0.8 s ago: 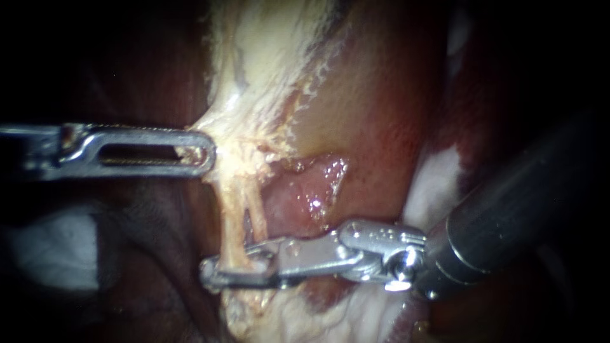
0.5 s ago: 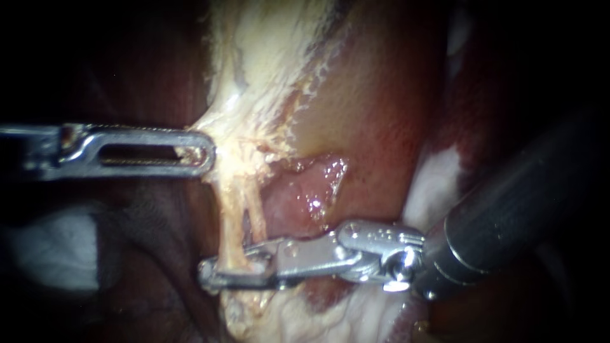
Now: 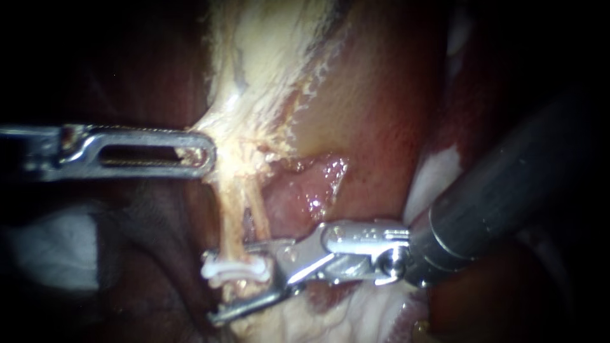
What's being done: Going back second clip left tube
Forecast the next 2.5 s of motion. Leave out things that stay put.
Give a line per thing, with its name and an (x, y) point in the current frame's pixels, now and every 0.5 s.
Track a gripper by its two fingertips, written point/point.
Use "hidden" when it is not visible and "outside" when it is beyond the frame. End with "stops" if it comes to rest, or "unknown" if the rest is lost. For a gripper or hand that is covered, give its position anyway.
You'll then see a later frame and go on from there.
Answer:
white surgical clip: (235, 270) (242, 258) (244, 263) (247, 267) (255, 269) (260, 270)
pale gallbladder with two tubes: (261, 104) (260, 106) (261, 106) (264, 107) (272, 109) (276, 110)
left gripper: (214, 156)/(210, 151) (216, 160)/(212, 154) (215, 159)/(210, 153) (217, 159)/(212, 153) (233, 163)/(227, 158) (242, 165)/(236, 160)
right gripper: (205, 256)/(213, 321) (200, 231)/(210, 295) (265, 216)/(275, 285) (324, 200)/(334, 273) (357, 183)/(367, 259) (377, 172)/(387, 250)

